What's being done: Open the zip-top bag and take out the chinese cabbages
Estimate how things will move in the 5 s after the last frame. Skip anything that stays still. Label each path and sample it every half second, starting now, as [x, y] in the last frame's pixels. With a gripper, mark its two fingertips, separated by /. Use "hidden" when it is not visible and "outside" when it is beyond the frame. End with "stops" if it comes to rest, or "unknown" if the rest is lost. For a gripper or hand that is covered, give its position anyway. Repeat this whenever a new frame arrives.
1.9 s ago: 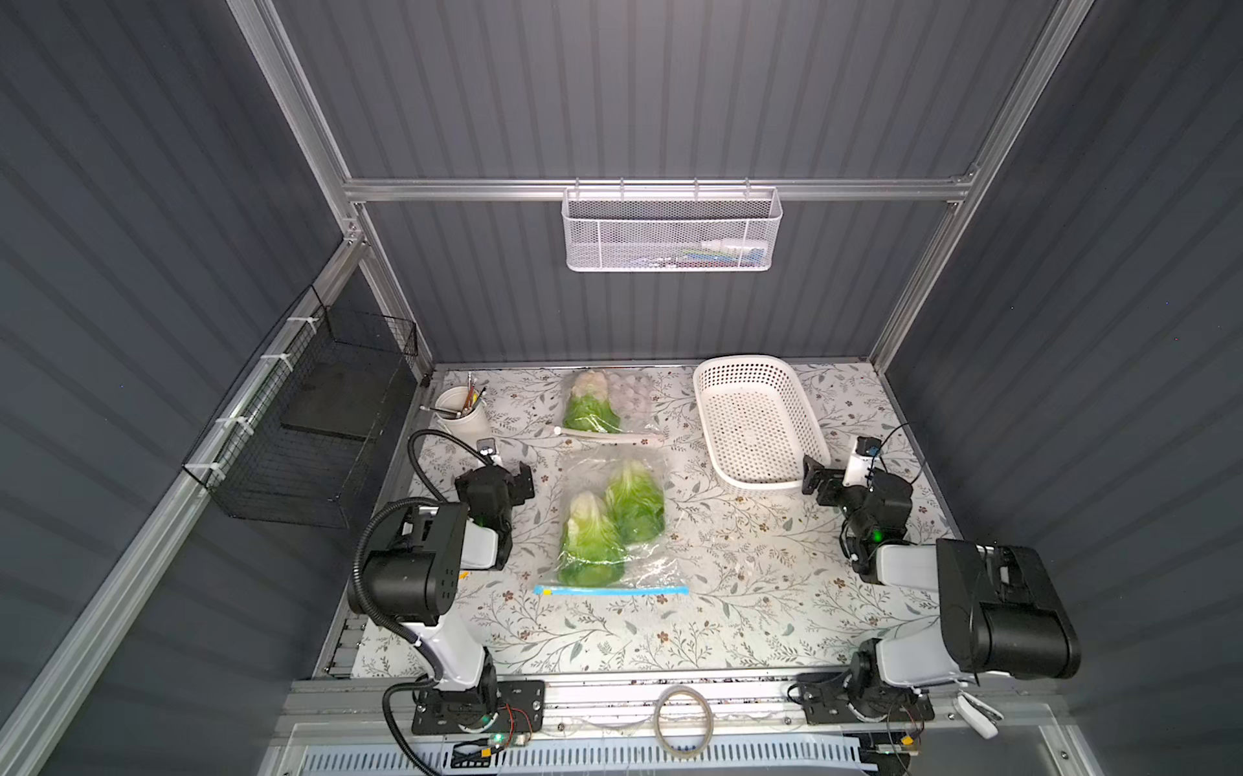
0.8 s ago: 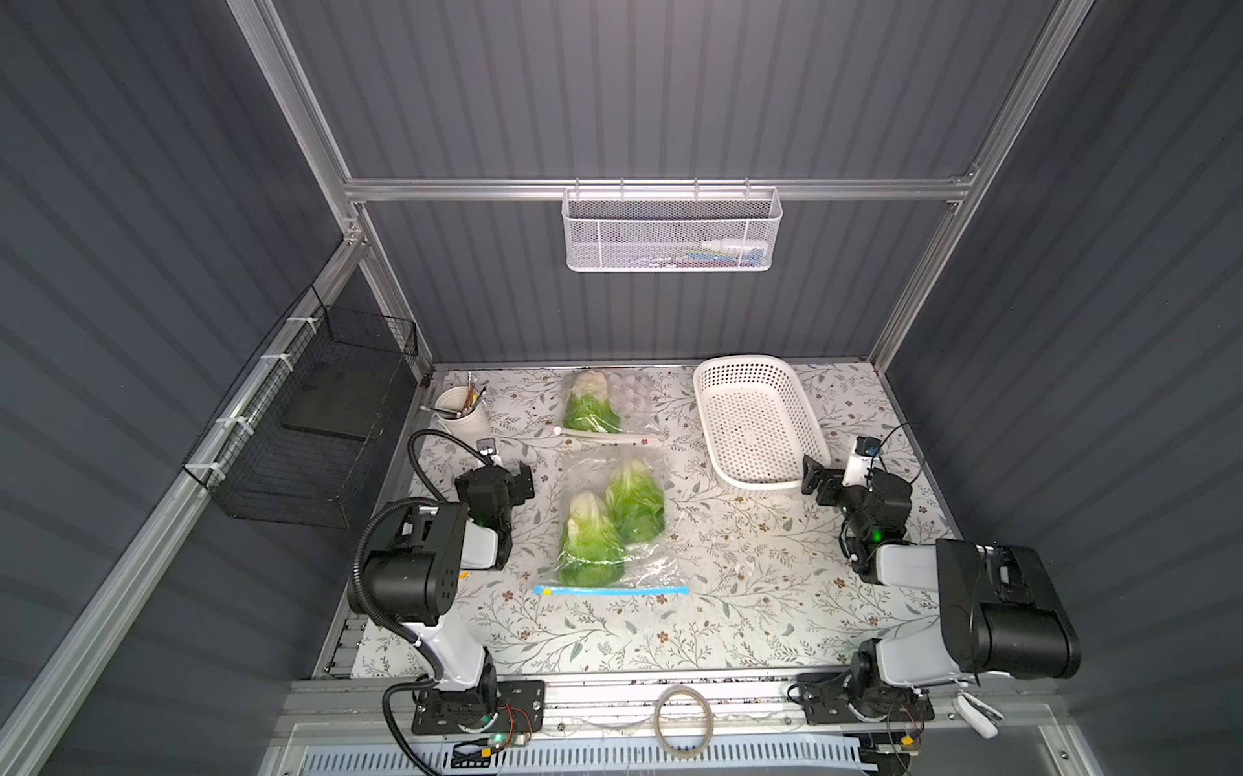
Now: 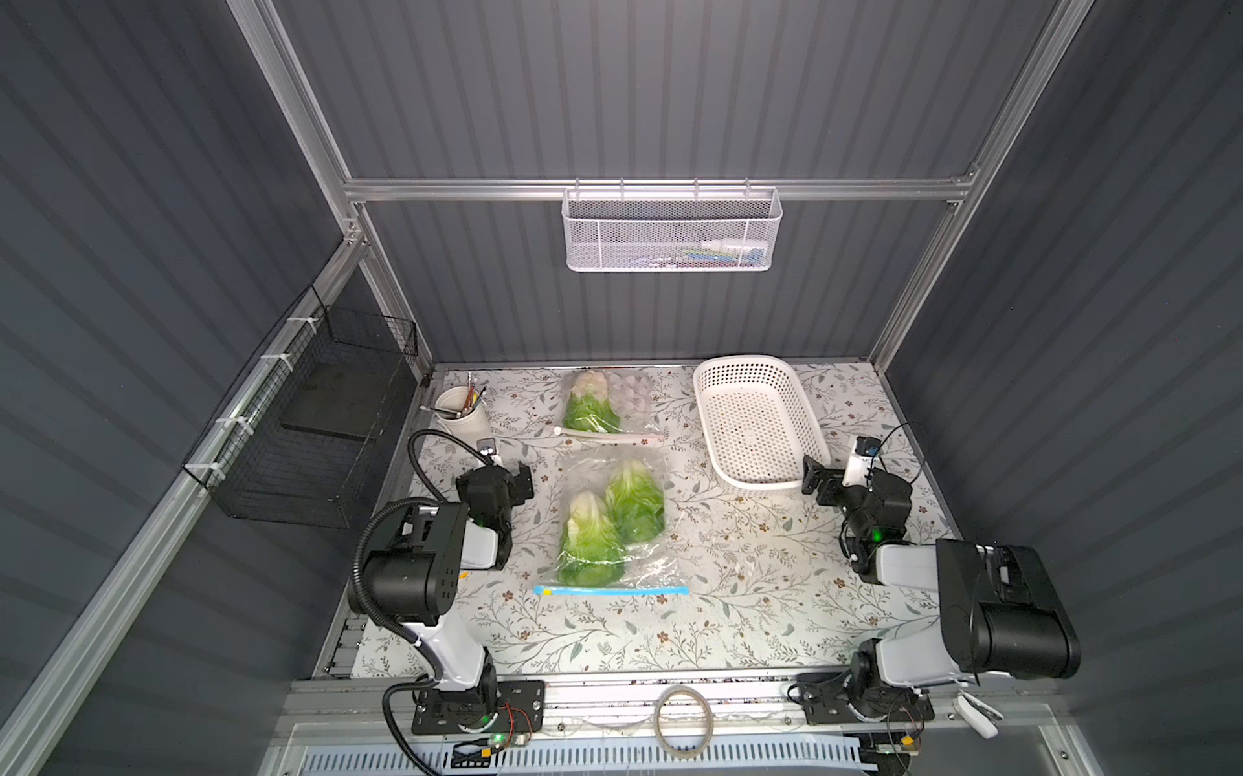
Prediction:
clear zip-top bag with blue zipper: [612, 522] [612, 522] [612, 522] [612, 522] [612, 522] [612, 522] [612, 522] [612, 522] [613, 522] [615, 515] [622, 496]
chinese cabbage with white stem: [590, 539] [590, 539] [590, 539] [590, 539] [590, 539] [590, 539] [590, 539] [590, 539] [592, 538] [596, 528] [611, 508]
robot's left gripper: [476, 471]/[520, 465] [464, 434]/[506, 426] [479, 433]/[516, 423] [517, 449]/[555, 446] [501, 464]/[543, 460] [493, 464]/[536, 459] [492, 464]/[536, 459] [492, 464]/[536, 459] [492, 464]/[536, 459] [495, 464]/[536, 459] [513, 455]/[545, 455]
robot's right gripper: [806, 456]/[850, 457] [820, 445]/[866, 447] [817, 435]/[866, 434] [720, 460]/[757, 438] [641, 576]/[658, 532] [615, 618]/[623, 580] [602, 601]/[608, 571] [603, 602]/[608, 575] [604, 584]/[605, 582] [615, 562]/[615, 561] [644, 512]/[644, 512]

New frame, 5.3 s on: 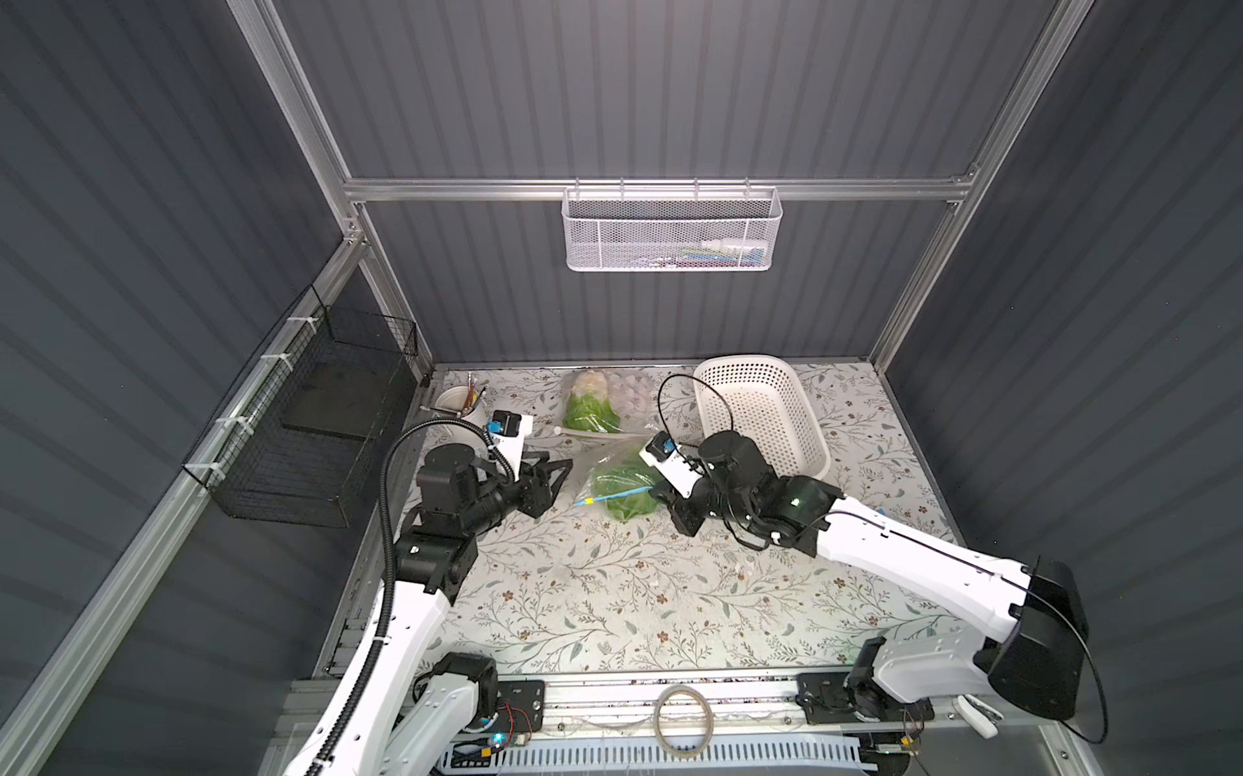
clear zip-top bag with blue zipper: [627, 483] [637, 471] [637, 469] [639, 475] [639, 476] [640, 477] [641, 477] [642, 479] [645, 487] [651, 499] [651, 499]
green chinese cabbage: [637, 477] [643, 469] [643, 468] [643, 473] [645, 476] [646, 477] [647, 477] [649, 478] [653, 482] [659, 490] [660, 491]
robot's left gripper: [550, 455]/[571, 463] [572, 464]/[582, 472] [572, 467]/[585, 481] [568, 468]/[580, 479] [581, 476]/[584, 479] [587, 481]/[588, 482] stops
robot's right gripper: [650, 491]/[650, 490] [655, 474]/[656, 473] [653, 474]/[653, 474] [651, 485]/[651, 484] [652, 485]/[652, 485] [653, 485]/[653, 484] [652, 485]/[652, 484] [651, 485]/[652, 485] [645, 485]/[660, 464] [631, 476]/[636, 461] [603, 487]/[607, 475]

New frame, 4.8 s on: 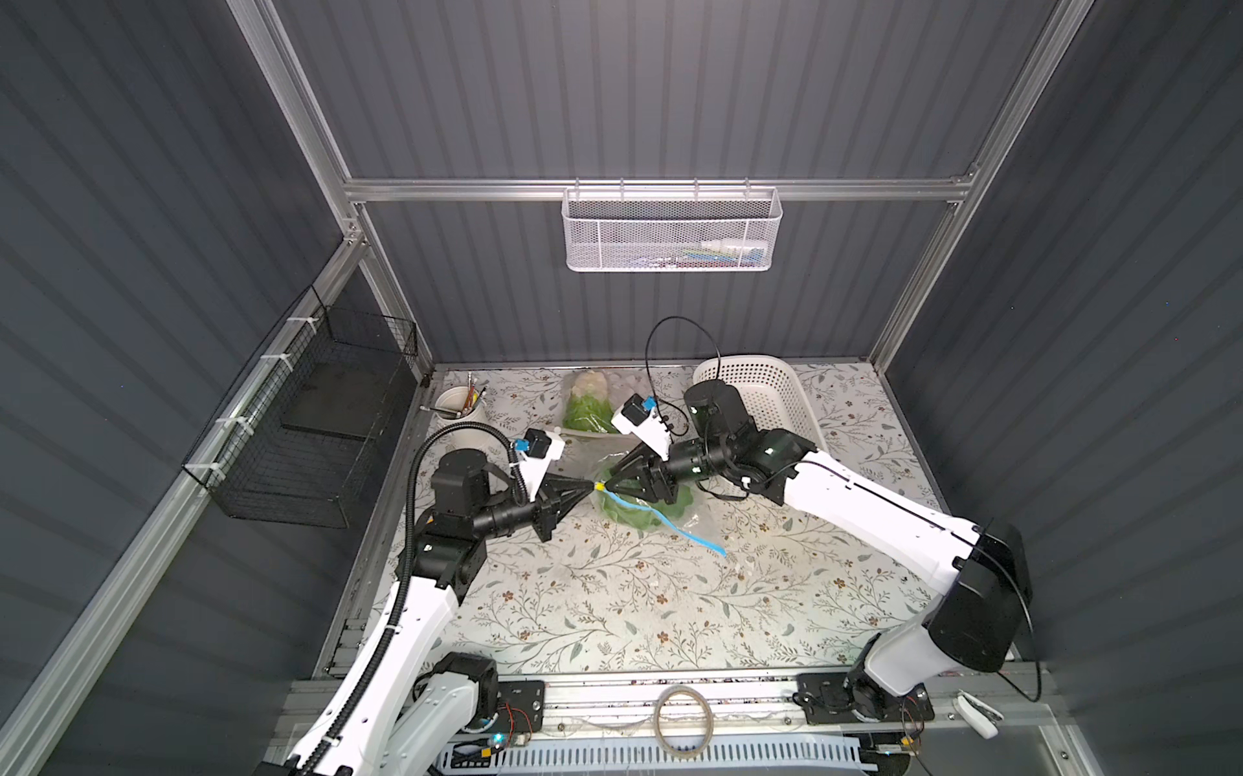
clear zip-top bag with blue zipper: [651, 499] [651, 499] [652, 499] [653, 498] [653, 497] [651, 494] [644, 488] [634, 480] [625, 476] [618, 475] [613, 474]
chinese cabbage with white stem: [633, 501] [634, 501] [634, 501] [635, 501] [634, 501] [632, 499] [626, 495] [619, 490] [609, 486] [603, 483] [598, 481]
green chinese cabbage: [660, 491] [660, 491] [660, 491] [660, 491] [660, 491] [659, 488] [650, 482] [640, 476] [632, 472] stops
robot's left gripper: [592, 485]/[592, 486] [592, 485]/[592, 486] [592, 485]/[592, 486] [592, 485]/[592, 486] [592, 485]/[592, 486] [588, 481]/[588, 482] [580, 476]/[581, 476] [569, 470]/[570, 471] [556, 464]/[557, 464] [546, 462]/[546, 462] [531, 462]/[532, 462]
robot's right gripper: [607, 487]/[611, 474] [600, 489]/[603, 479] [597, 492]/[600, 483] [597, 489]/[599, 482] [597, 486]/[598, 484] [600, 486]/[601, 484] [616, 487]/[617, 485] [638, 485]/[639, 484] [649, 482]/[650, 481] [661, 481]/[662, 479] [675, 479]/[676, 478]

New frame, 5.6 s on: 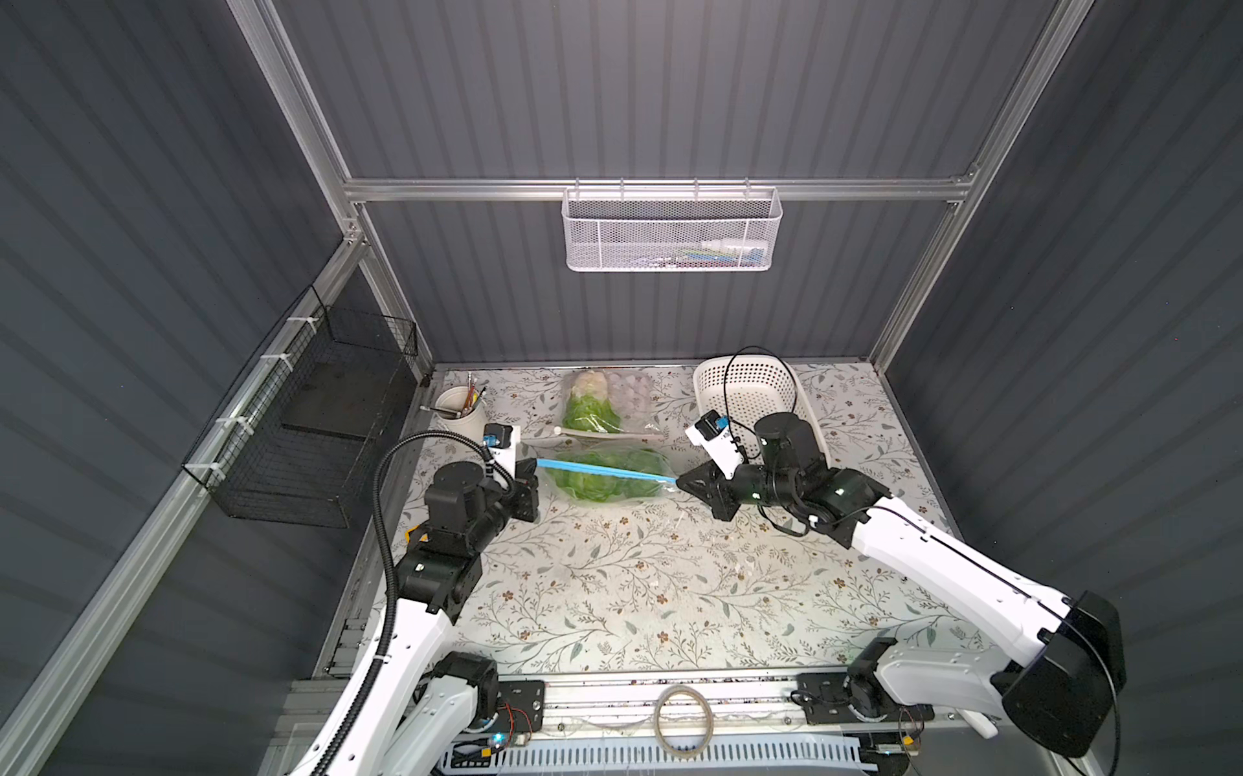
clear zip-top bag with blue zipper: [606, 473] [609, 475] [612, 476] [615, 477] [620, 475] [629, 479] [641, 488] [648, 491] stops
chinese cabbage with white stem: [592, 479] [595, 481] [597, 482] [600, 483] [608, 485] [627, 493] [642, 501] [648, 505] stops
robot's left gripper: [530, 461]/[531, 461] [538, 465]/[539, 465] [542, 465]/[543, 465] [547, 464]/[547, 465] [574, 470]/[575, 470] [609, 485]/[609, 486] [629, 503]/[629, 503] [636, 506]/[636, 506] [642, 512]/[643, 512] stops
robot's right gripper: [679, 482]/[681, 480] [691, 488]/[692, 486] [693, 487]/[694, 486] [687, 481]/[689, 479] [666, 457]/[668, 456] [654, 443]/[655, 442] [668, 456]/[677, 449] [691, 464]/[709, 454] [667, 495]/[678, 490] [657, 492]/[671, 489] [661, 483]/[671, 482]

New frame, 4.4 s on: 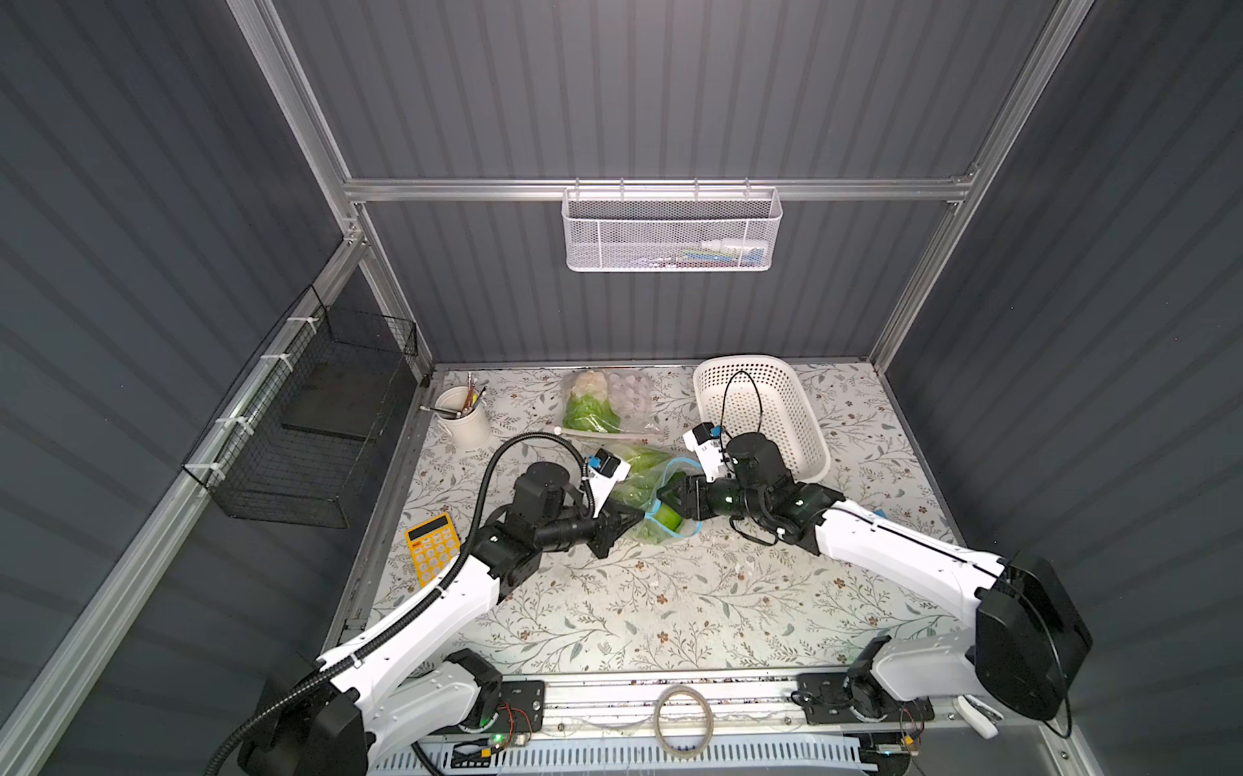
clear zip-top bag with blue zipper: [651, 493] [651, 493] [651, 495] [651, 503] [652, 511] [653, 520] [653, 520] [653, 520] [646, 517] [628, 511] [618, 509]
chinese cabbage with white stem: [651, 510] [653, 512] [653, 514] [649, 522] [645, 529] [641, 537] [641, 537] [641, 537] [635, 536] [623, 533] [623, 531]
green chinese cabbage: [647, 473] [647, 473] [647, 473] [646, 475] [646, 476] [645, 477] [645, 477] [645, 477] [638, 476] [614, 477] [591, 484]
robot's left gripper: [641, 514]/[642, 514] [644, 518]/[645, 518] [644, 519]/[645, 519] [635, 510]/[654, 528] [602, 477]/[630, 492] [565, 467]/[598, 470] [552, 486]/[589, 482] [572, 498]/[595, 491] [582, 484]/[582, 484] [556, 478]/[557, 478] [543, 507]/[543, 507]
robot's right gripper: [657, 493]/[670, 489] [661, 483]/[673, 481] [665, 483]/[666, 483] [666, 482]/[666, 482] [669, 496]/[669, 496] [675, 524]/[676, 524] [676, 529]/[676, 529] [675, 530]/[675, 530] [675, 532]/[676, 531] [670, 515]/[670, 515] [672, 489]/[672, 489]

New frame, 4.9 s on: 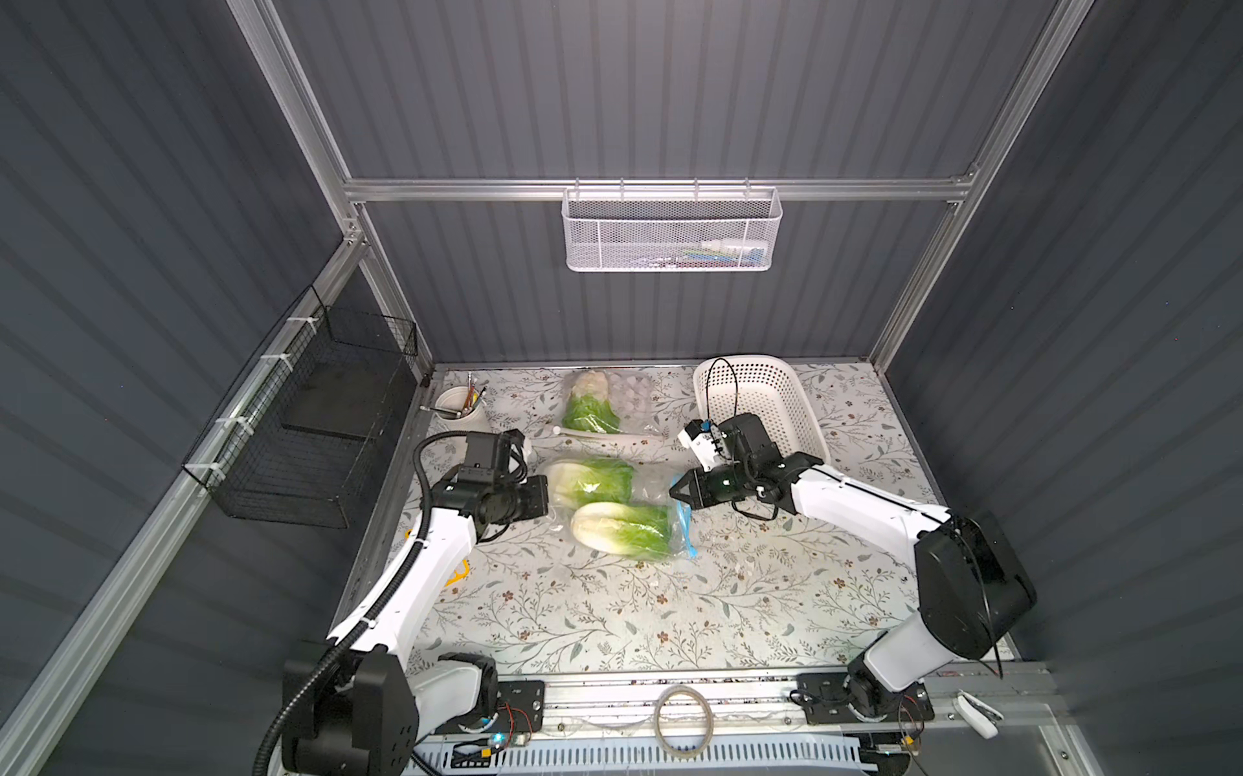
robot's left gripper: [544, 499]/[545, 498] [541, 518]/[542, 518] [541, 523]/[542, 522] [544, 528]/[545, 528] [545, 528]/[546, 528] [546, 528]/[547, 528] [547, 528]/[547, 528] [547, 528]/[547, 528] [547, 528]/[548, 528] [543, 527]/[544, 527] [535, 526]/[536, 526]
robot's right gripper: [671, 491]/[671, 491] [672, 495]/[673, 495] [677, 510]/[687, 507] [687, 522]/[687, 522] [669, 522]/[671, 522] [659, 522]/[666, 525] [651, 528]/[657, 532] [647, 534]/[653, 538] [642, 528]/[645, 531] [645, 527]/[646, 527] [656, 523]/[656, 523]

